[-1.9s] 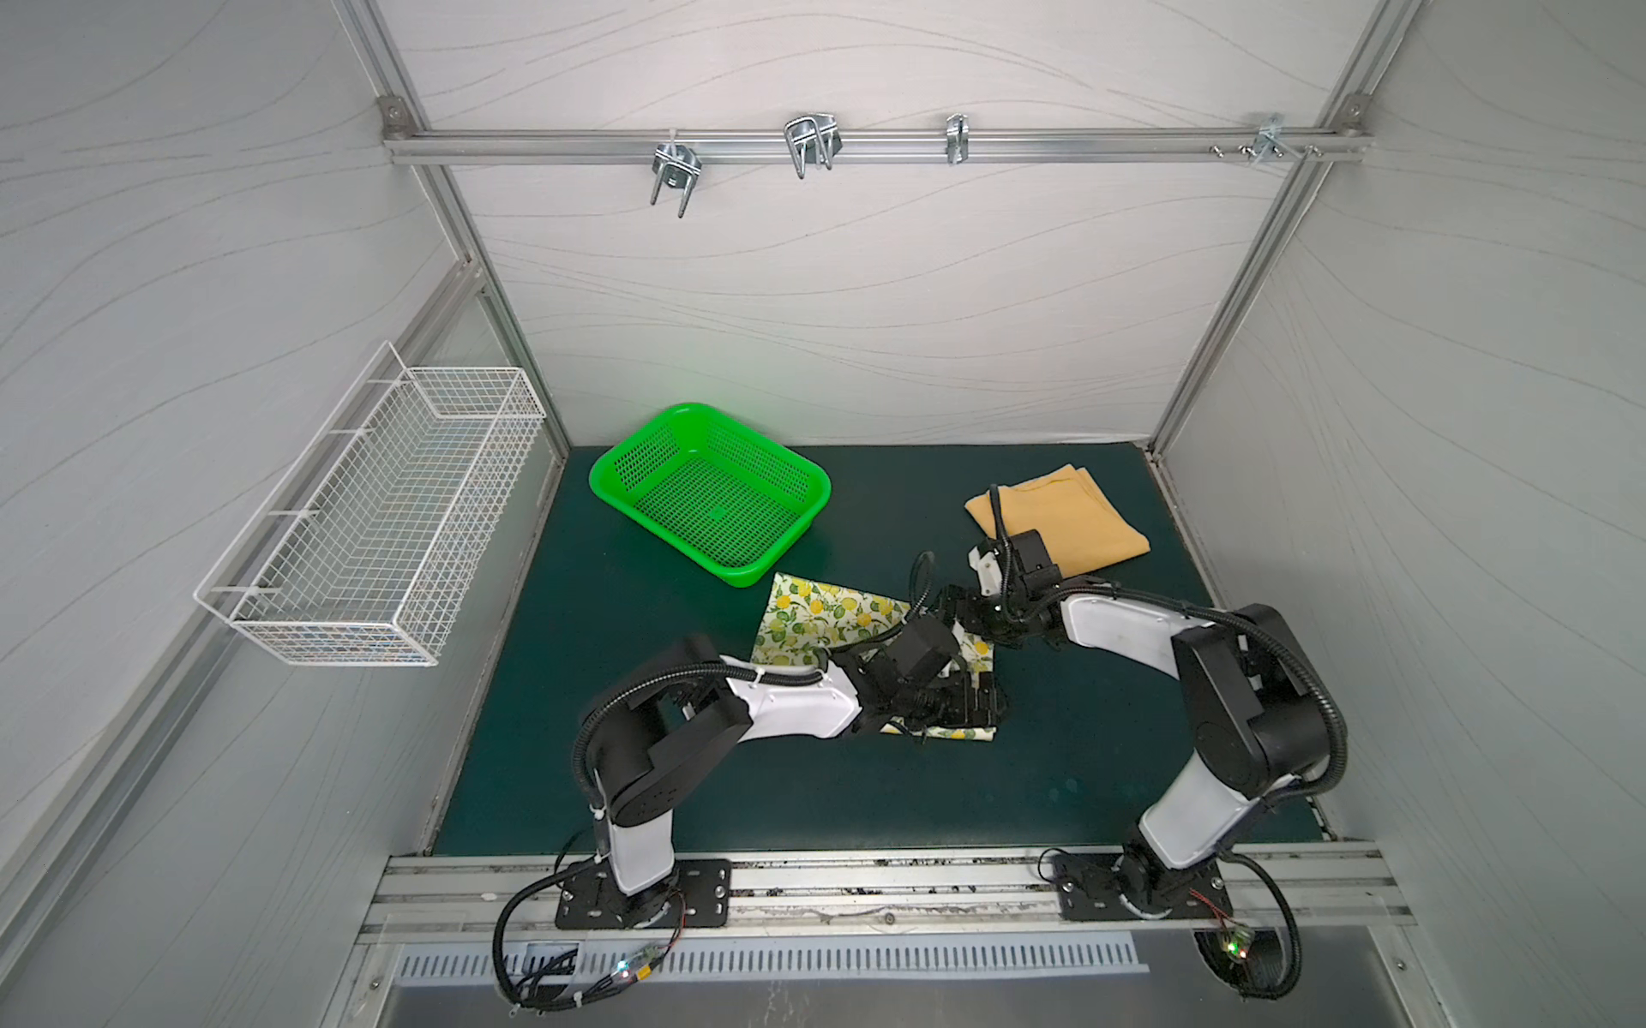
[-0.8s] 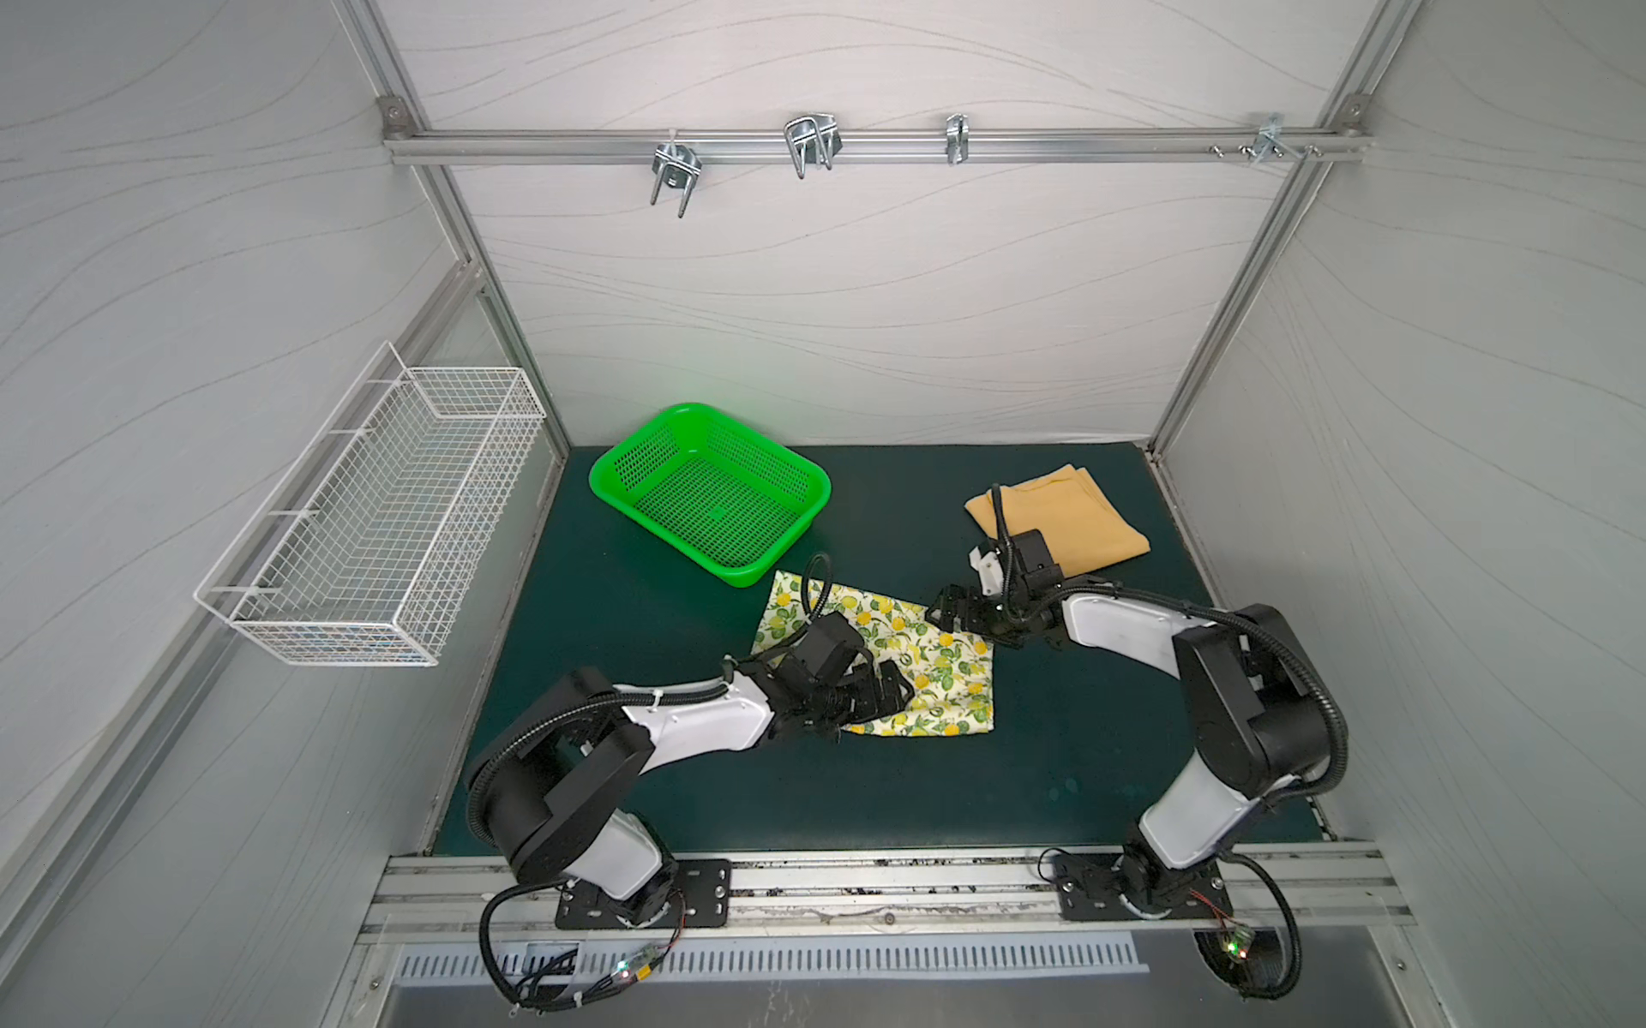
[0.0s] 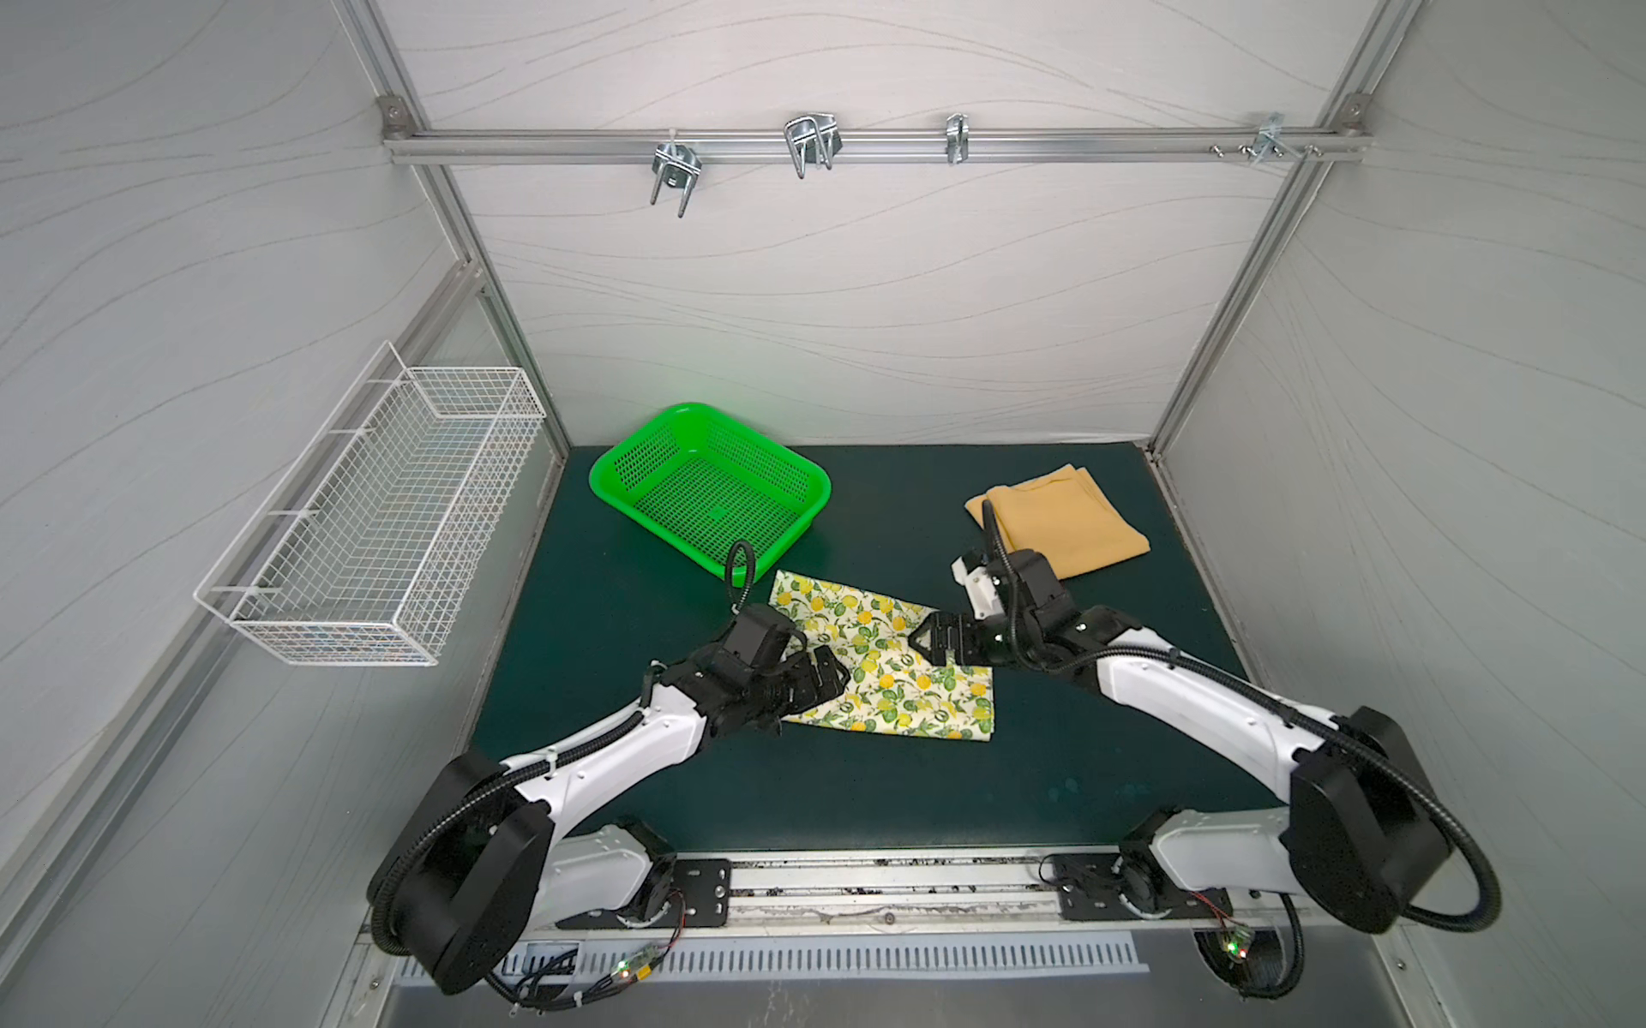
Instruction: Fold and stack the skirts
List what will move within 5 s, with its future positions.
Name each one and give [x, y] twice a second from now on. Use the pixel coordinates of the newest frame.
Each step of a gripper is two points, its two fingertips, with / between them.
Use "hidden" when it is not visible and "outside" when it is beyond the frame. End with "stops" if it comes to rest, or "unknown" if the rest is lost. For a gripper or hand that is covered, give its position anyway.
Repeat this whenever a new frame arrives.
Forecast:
robot's left gripper: [794, 701]/[847, 675] [773, 707]/[824, 678] [764, 713]/[814, 682] [763, 685]/[815, 660] [774, 674]/[827, 651] [788, 674]/[839, 650] [797, 673]/[847, 648] stops
robot's right gripper: [910, 642]/[960, 643] [916, 727]/[969, 725] [912, 716]/[966, 715] [929, 684]/[986, 684] [969, 665]/[1025, 673] [963, 676]/[1006, 684] [950, 664]/[984, 672] [940, 656]/[964, 663] [942, 674]/[979, 684] [949, 689]/[988, 699] [948, 682]/[970, 688]

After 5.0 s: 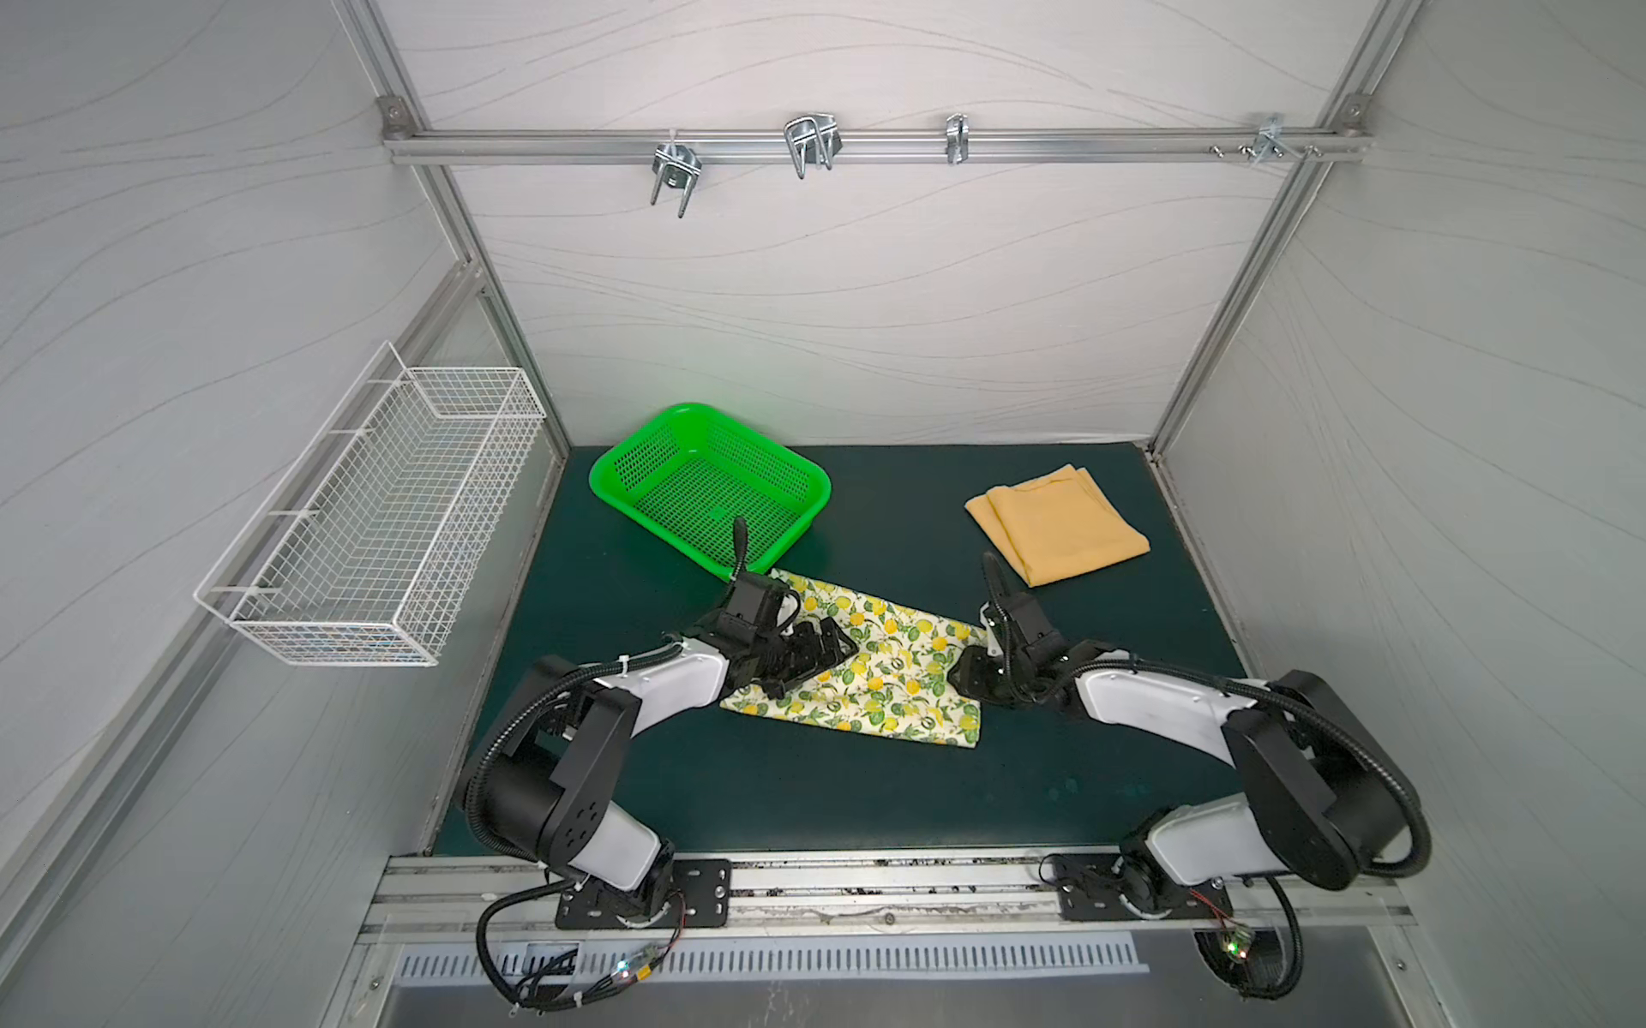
lemon print skirt: [856, 660] [854, 660] [867, 660] [875, 658] [883, 656] [902, 646] [910, 638] [910, 640] [908, 640] [902, 640] [892, 642]
robot's left gripper: [808, 673]/[854, 649] [807, 674]/[854, 650] [848, 659]/[898, 642] [877, 696]/[927, 679] [894, 723]/[945, 707] [954, 721]/[1007, 709] [962, 703]/[1014, 690] [918, 679]/[970, 664] [928, 695]/[977, 680] [938, 688]/[987, 673] [937, 680]/[986, 667]
robot's right gripper: [948, 682]/[970, 688] [950, 684]/[954, 685] [954, 672]/[959, 673] [970, 664]/[975, 664] [973, 658]/[977, 659] [989, 631]/[993, 632] [986, 610]/[990, 611] [984, 610]/[988, 611] [977, 609]/[981, 610] [954, 605]/[958, 607] [945, 612]/[948, 614]

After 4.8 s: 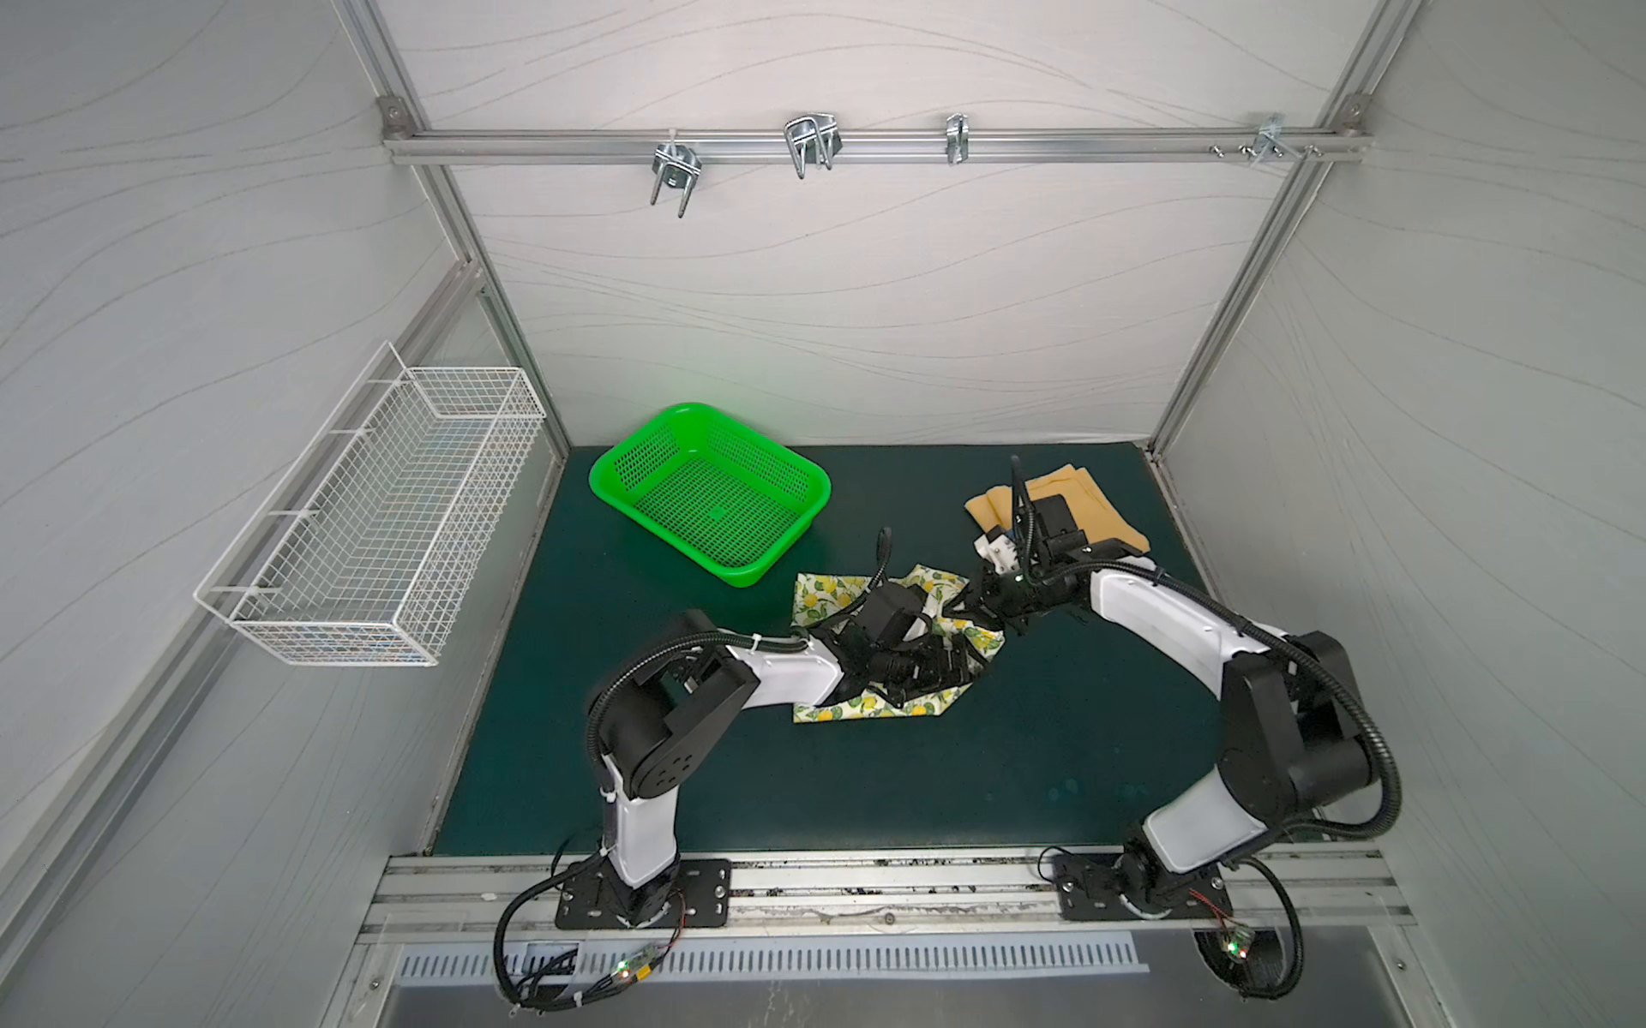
robot's left gripper: [943, 685]/[991, 671] [888, 650]/[937, 636] [826, 677]/[876, 659] [826, 679]/[877, 661] [847, 669]/[893, 650] [855, 669]/[901, 651] [858, 669]/[903, 651] [859, 669]/[904, 652] [858, 670]/[904, 652] [853, 676]/[899, 659] [827, 666]/[878, 650]
robot's right gripper: [943, 613]/[946, 616] [955, 607]/[958, 609] [960, 603]/[964, 606] [988, 596]/[991, 598] [976, 602]/[978, 605] [939, 589]/[942, 593] [905, 597]/[907, 601] [878, 612]/[881, 616] [864, 608]/[872, 623] [849, 586]/[874, 634] [836, 543]/[862, 587]

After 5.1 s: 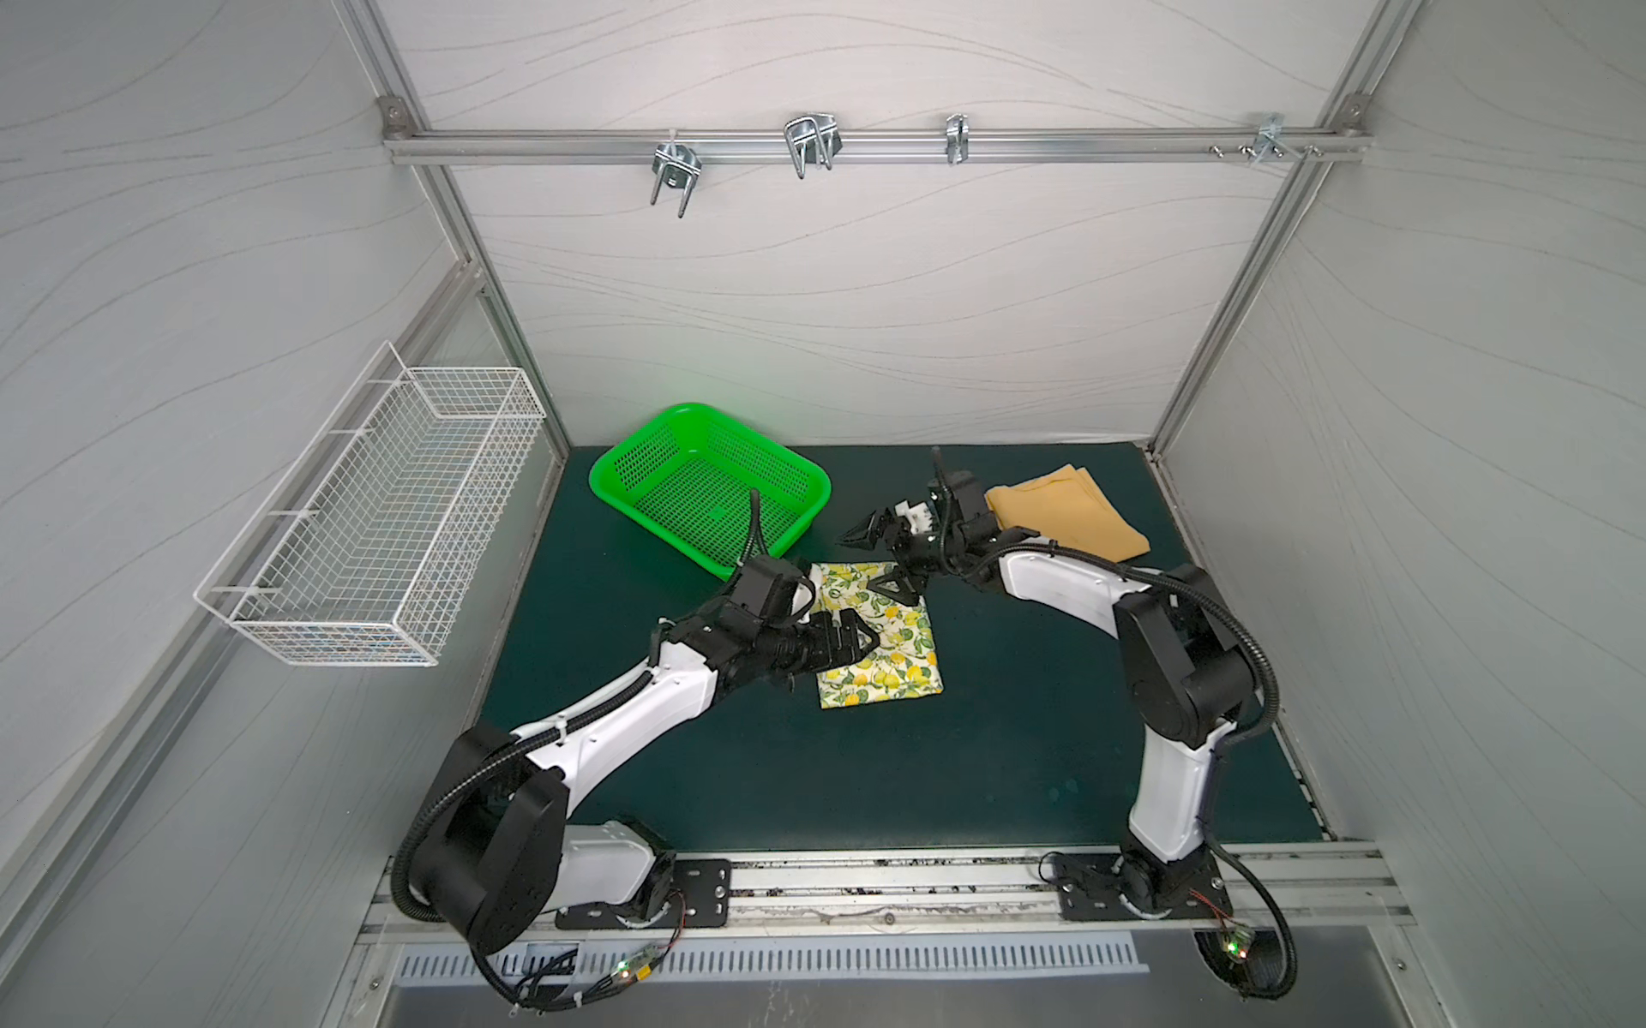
lemon print skirt: [877, 635] [877, 635] [877, 635] [881, 633] [898, 626] stops
robot's left gripper: [826, 656]/[877, 641] [842, 644]/[892, 625] [848, 683]/[896, 660] [842, 689]/[889, 667] [837, 636]/[884, 613] [838, 608]/[887, 586] [851, 614]/[897, 589] [867, 672]/[912, 646] [861, 692]/[903, 669] [863, 650]/[910, 628] [849, 632]/[893, 607]
robot's right gripper: [839, 541]/[867, 584] [865, 541]/[895, 581] [872, 548]/[898, 589] [890, 560]/[913, 600] [916, 596]/[940, 637] [905, 617]/[932, 657] [905, 516]/[930, 550] [894, 554]/[919, 590] [900, 565]/[926, 600] [924, 546]/[958, 570] [943, 613]/[987, 632]

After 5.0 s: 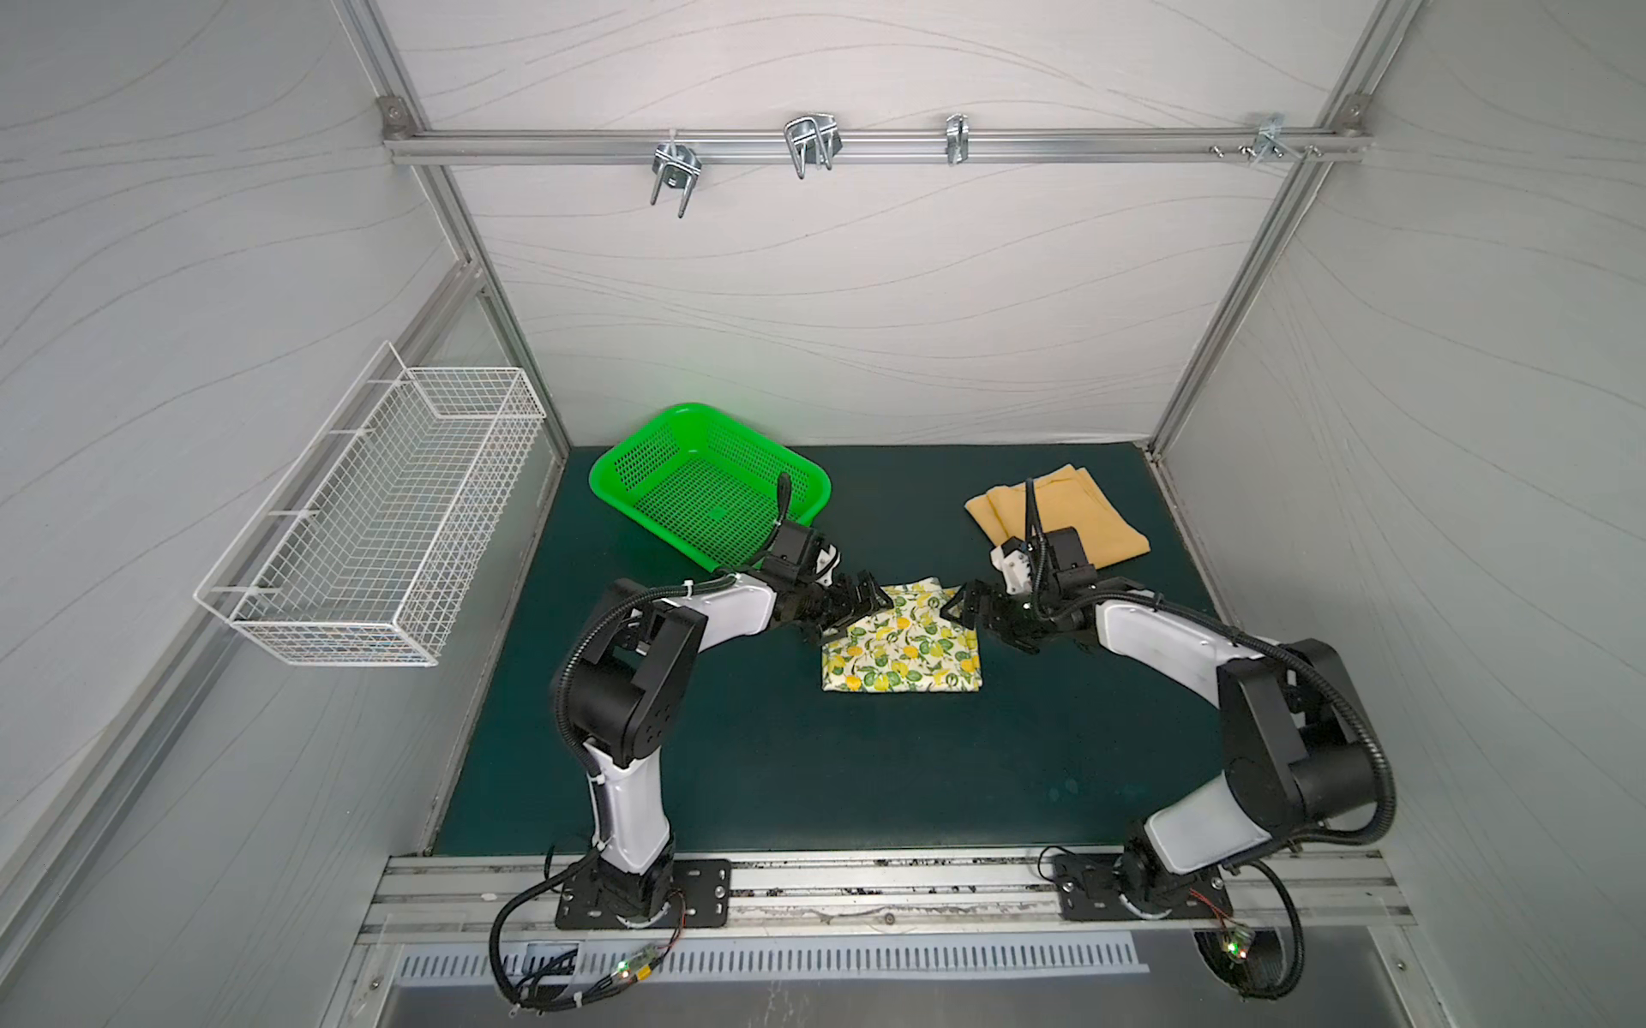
lemon print skirt: [903, 637] [903, 637] [900, 637] [922, 590] [959, 545] [1006, 488] [1049, 517] stops
robot's left gripper: [849, 632]/[893, 607] [849, 632]/[893, 608] [849, 632]/[893, 608] [844, 625]/[890, 601] [833, 609]/[880, 588] [826, 626]/[872, 604] [824, 629]/[871, 607] [807, 631]/[858, 612] [695, 597]/[766, 593] [637, 666]/[705, 656] [621, 652]/[682, 632]
robot's right gripper: [943, 613]/[987, 632] [934, 629]/[976, 642] [939, 640]/[948, 644] [952, 592]/[955, 592] [989, 529]/[992, 529] [1026, 466]/[1030, 465] [1086, 498]/[1095, 498] [1078, 500]/[1127, 507] [1039, 495]/[1100, 513] [1012, 549]/[1068, 567] [1027, 576]/[1086, 593]

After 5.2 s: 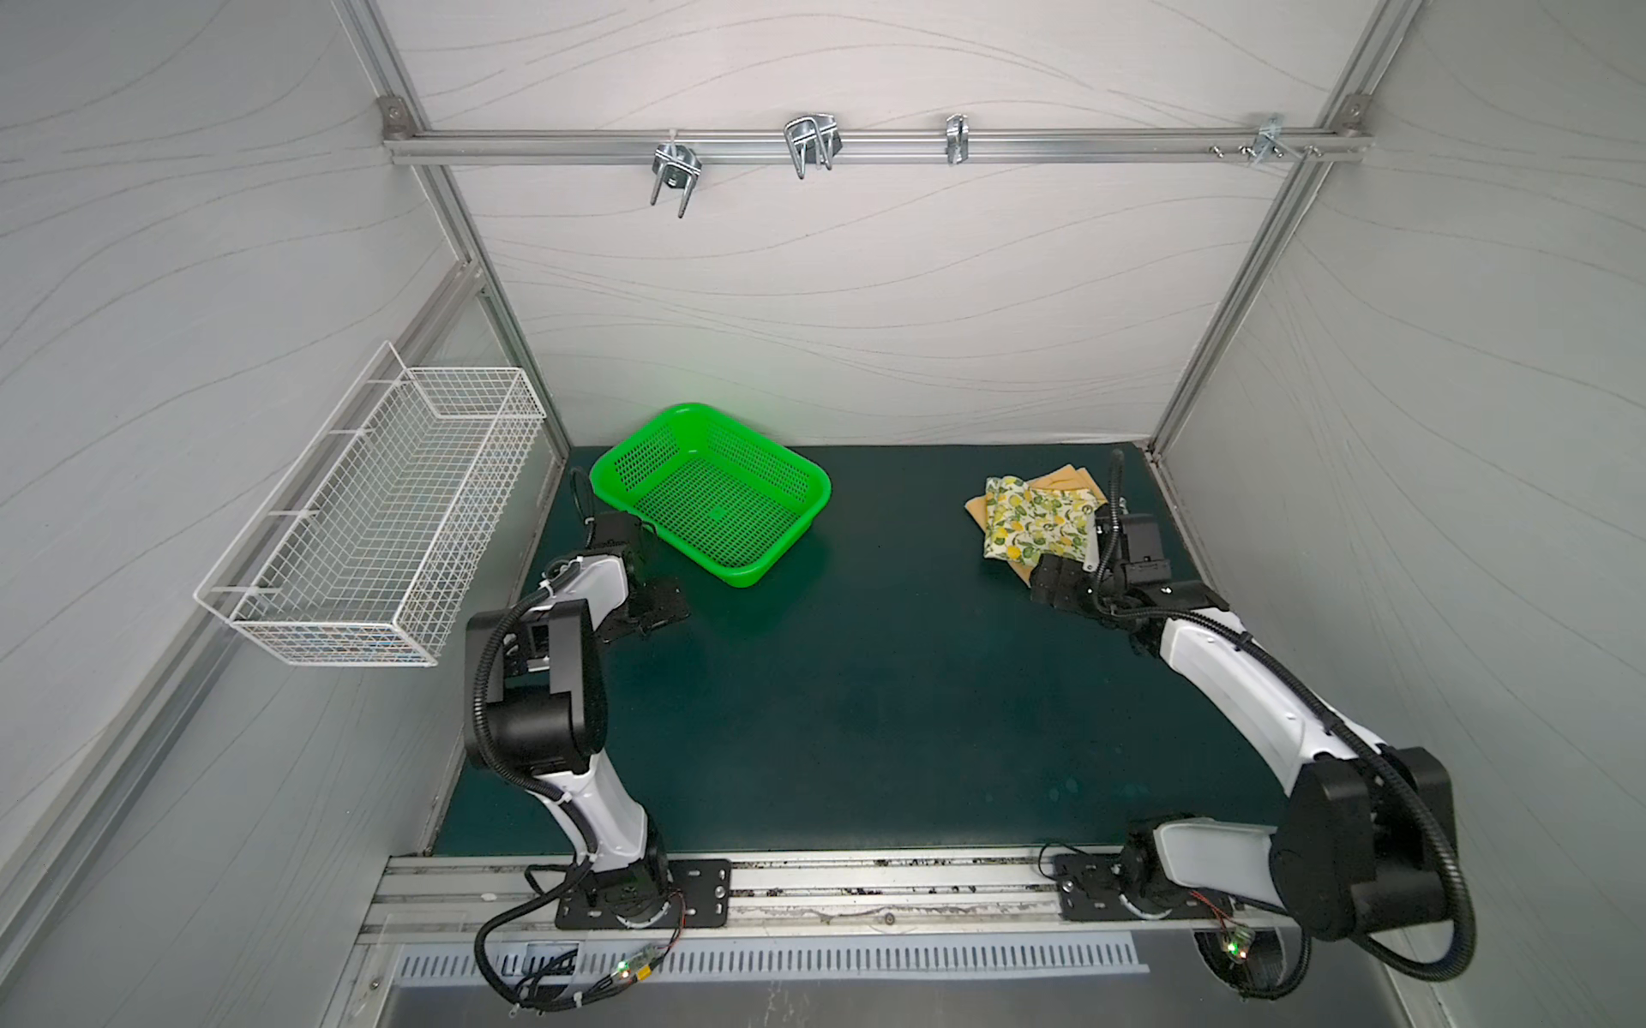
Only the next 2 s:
robot's left gripper: [617, 638]/[675, 616] [616, 622]/[673, 598] [604, 608]/[661, 582] [622, 604]/[682, 587] [621, 598]/[682, 580]

